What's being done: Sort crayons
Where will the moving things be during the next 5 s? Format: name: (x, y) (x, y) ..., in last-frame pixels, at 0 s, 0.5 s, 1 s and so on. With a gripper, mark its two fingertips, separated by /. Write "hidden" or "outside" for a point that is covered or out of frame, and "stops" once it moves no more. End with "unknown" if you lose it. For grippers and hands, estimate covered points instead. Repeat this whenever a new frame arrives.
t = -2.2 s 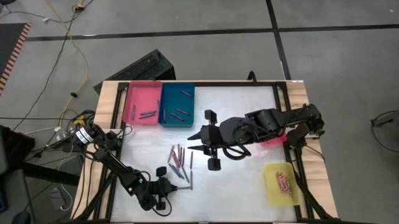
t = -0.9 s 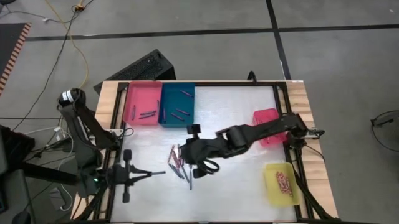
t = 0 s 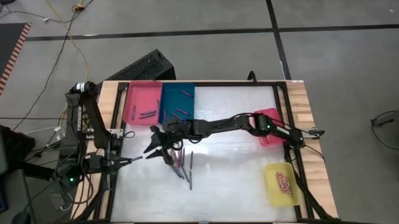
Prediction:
blue crayon: (135, 159) (137, 151) (140, 139) (143, 142) (147, 154) (150, 166) (154, 164) (159, 149) (160, 140) (161, 135) (162, 133)
robot's left gripper: (131, 163)/(131, 163) (132, 158)/(132, 158) (136, 146)/(136, 146) (136, 140)/(136, 140) (138, 163)/(138, 163) (146, 164)/(146, 164) (149, 164)/(149, 164) (156, 149)/(156, 150) (157, 142)/(156, 142) (158, 138)/(158, 138) (159, 136)/(159, 136)
robot's right gripper: (147, 159)/(145, 154) (143, 153)/(141, 147) (163, 145)/(161, 140) (196, 135)/(194, 129) (216, 137)/(215, 131) (221, 139)/(221, 131) (216, 134)/(216, 127) (193, 134)/(194, 128) (166, 135)/(168, 124) (164, 138)/(166, 126) (164, 139)/(165, 127)

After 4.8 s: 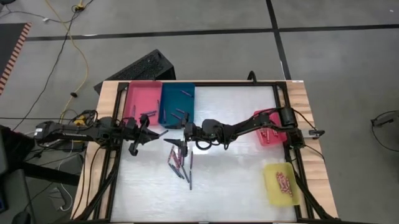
blue crayon: (162, 134) (162, 133) (162, 133) (162, 133) (163, 125) (164, 117) (163, 111) (155, 110) (153, 111) (149, 112) (147, 113)
robot's left gripper: (159, 137)/(159, 137) (159, 135)/(159, 136) (159, 135)/(159, 136) (159, 135)/(159, 135) (160, 134)/(160, 134) (162, 133)/(161, 138) (161, 144)/(160, 148) (159, 149)/(158, 153) (159, 150)/(157, 154) stops
robot's right gripper: (164, 140)/(165, 128) (159, 138)/(161, 125) (156, 138)/(158, 126) (157, 135)/(158, 131) (157, 133)/(157, 132) (159, 123)/(159, 123) (162, 107)/(162, 107) (155, 108)/(155, 108) (154, 108)/(154, 108) (155, 111)/(157, 109) (158, 112)/(159, 109)

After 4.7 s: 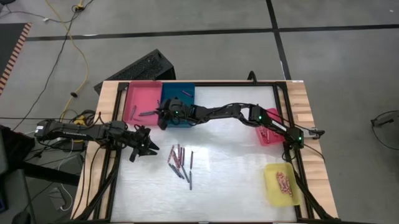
blue crayon: (175, 170) (175, 170) (175, 170) (175, 170) (175, 170) (174, 170) (174, 172) (175, 175) (168, 167) (163, 164) (156, 160)
blue crayon: (191, 180) (191, 180) (191, 180) (191, 180) (191, 180) (191, 180) (198, 179) (210, 175) hidden (231, 170) (238, 167)
robot's left gripper: (159, 150)/(157, 154) (158, 154)/(156, 158) (159, 161)/(157, 166) (169, 170)/(168, 176) (172, 166)/(170, 171) (171, 164)/(169, 169) (168, 167)/(168, 168) (169, 174)/(169, 174) (165, 168)/(164, 168) (161, 165)/(161, 165) (153, 161)/(153, 161)
robot's right gripper: (155, 111)/(157, 109) (172, 108)/(172, 105) (206, 124)/(206, 120) (220, 148)/(220, 143) (226, 166)/(226, 162) (223, 175)/(223, 170) (222, 176)/(222, 171) (222, 173)/(222, 168) (209, 168)/(210, 164) (181, 164)/(182, 159) (170, 162)/(171, 151)

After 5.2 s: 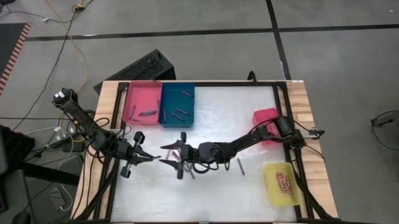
blue crayon: (154, 158) (155, 156) (155, 155) (155, 152) (156, 141) (160, 126) (156, 116) (148, 113) stops
blue crayon: (241, 166) (247, 164) (253, 162) (258, 160) stops
robot's left gripper: (153, 159)/(153, 159) (154, 157)/(154, 157) (154, 156)/(154, 156) (157, 150)/(156, 151) (156, 139)/(157, 145) (154, 145)/(155, 149) (153, 148)/(154, 151) (153, 151)/(153, 154) stops
robot's right gripper: (160, 160)/(162, 148) (153, 159)/(155, 146) (155, 156)/(155, 151) (156, 152)/(156, 152) (157, 144)/(157, 144) (161, 122)/(161, 122) (156, 117)/(157, 117) (153, 108)/(153, 108) (153, 110)/(153, 110) (155, 114)/(156, 112) (165, 113)/(166, 109)

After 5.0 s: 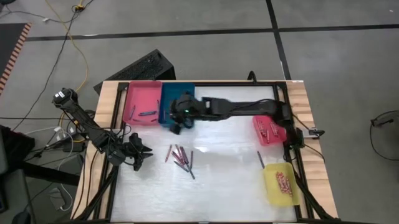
blue crayon: (261, 159) (261, 159) hidden hidden hidden hidden hidden hidden hidden (213, 157) (193, 146)
robot's right gripper: (165, 113)/(166, 109) (227, 127)/(230, 124) (253, 153)/(257, 150) (263, 159)/(266, 157) (263, 163)/(269, 160) (262, 163)/(268, 160) (259, 166)/(264, 162) (259, 165)/(260, 165) (251, 167)/(252, 167) (222, 165)/(223, 165) (199, 150)/(199, 150)

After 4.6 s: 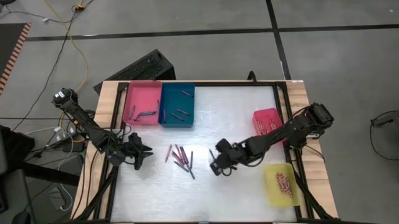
blue crayon: (213, 157) (188, 143) (162, 130) (148, 118) (150, 110) (152, 104) stops
robot's right gripper: (216, 162)/(216, 162) (194, 148)/(194, 147) (162, 137)/(162, 137) (149, 120)/(149, 120) (154, 107)/(154, 107) (154, 106)/(154, 106) (154, 110)/(155, 108) (161, 109)/(163, 105) (188, 134)/(190, 130) (191, 172)/(193, 168) (191, 170)/(194, 167)

